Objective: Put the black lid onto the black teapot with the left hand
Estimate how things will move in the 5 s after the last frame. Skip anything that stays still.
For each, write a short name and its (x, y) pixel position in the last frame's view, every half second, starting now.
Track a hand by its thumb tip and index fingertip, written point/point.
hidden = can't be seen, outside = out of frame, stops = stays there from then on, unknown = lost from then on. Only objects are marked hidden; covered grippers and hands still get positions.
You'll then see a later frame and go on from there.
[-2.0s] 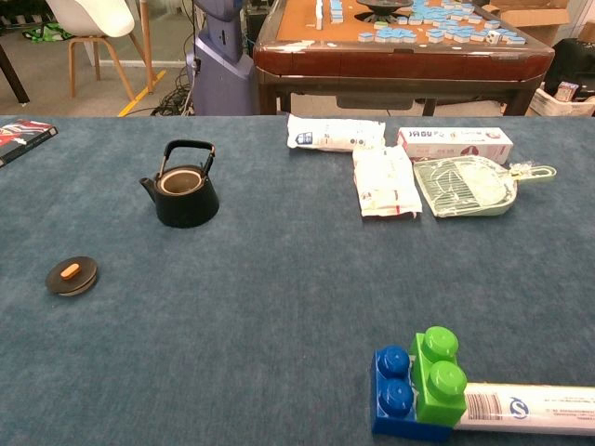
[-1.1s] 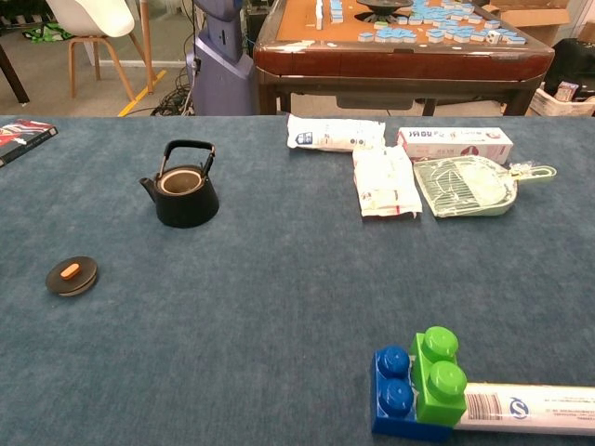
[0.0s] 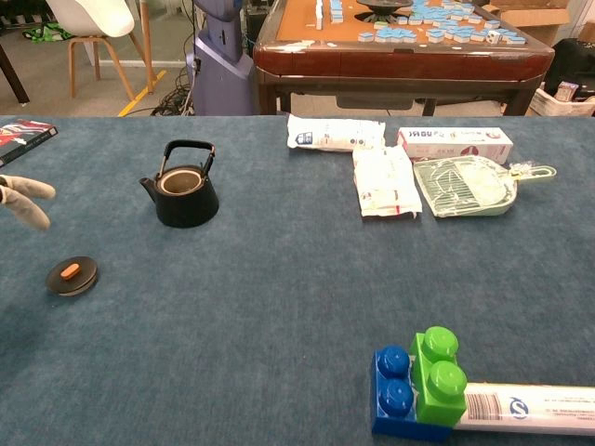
left robot hand: (0, 274)/(47, 227) (39, 275)/(102, 231) (85, 269)/(142, 225) (88, 267)/(144, 221) (76, 272)/(133, 221) (62, 280)/(121, 223) (51, 289)/(110, 235) (47, 295)/(105, 242) (49, 297)/(105, 246) (48, 299)/(103, 250) (49, 300)/(102, 254)

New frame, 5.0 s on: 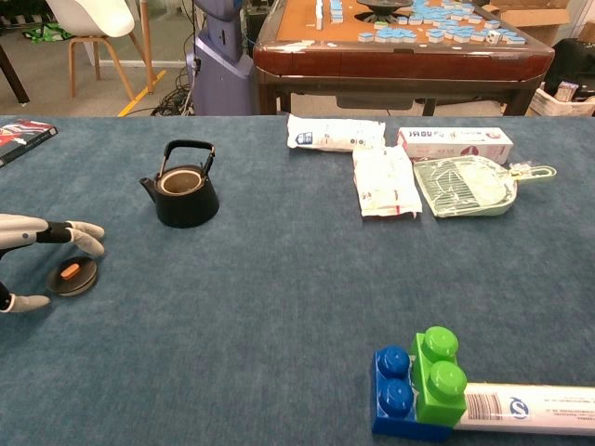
black teapot lid with orange knob: (72, 276) (72, 276) (72, 276) (72, 276) (71, 277) (70, 277) (66, 277) (58, 271) (51, 252) (63, 222) (95, 205)
left robot hand: (49, 300)/(102, 254) (53, 298)/(105, 254) (54, 298)/(105, 256) (56, 297)/(104, 259) (56, 296)/(101, 261) (56, 296)/(100, 262) (50, 296)/(95, 261) (41, 291)/(88, 256) (34, 272)/(84, 237) (45, 241)/(97, 209) (78, 224)/(129, 195)

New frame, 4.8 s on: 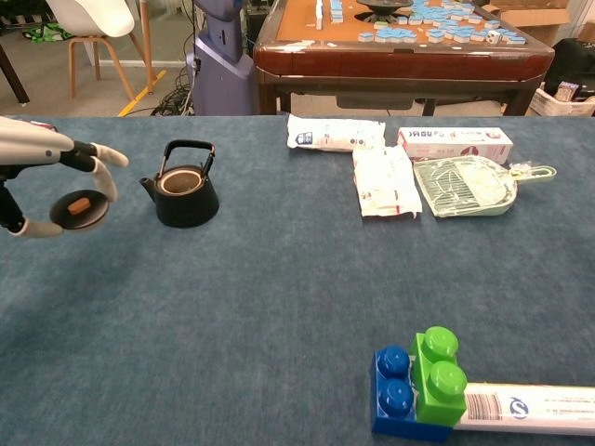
black teapot lid with orange knob: (79, 210) (120, 198) (156, 189) (180, 173) (192, 164) (206, 161) (216, 161) (218, 161) (206, 157) (199, 157) (199, 160)
left robot hand: (61, 230)/(113, 199) (103, 216)/(151, 189) (141, 205)/(185, 181) (166, 187)/(206, 165) (179, 177)/(217, 158) (195, 174)/(231, 154) (205, 173)/(239, 155) (207, 171)/(240, 155) (195, 168)/(230, 151) (187, 168)/(223, 151) (187, 170)/(222, 155)

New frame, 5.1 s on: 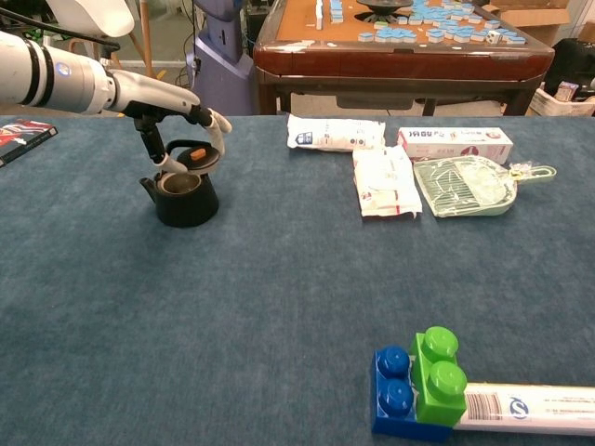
black teapot lid with orange knob: (198, 160) (191, 163) (184, 164) (184, 167) (182, 178) stops
left robot hand: (186, 170)/(221, 155) (178, 173)/(214, 157) (172, 174)/(208, 158) (171, 174)/(209, 158) (171, 172)/(211, 151) (160, 168)/(202, 146) (146, 172)/(190, 147) (145, 182)/(187, 155) (144, 191)/(185, 164) (151, 198)/(189, 173) (154, 201)/(190, 178)

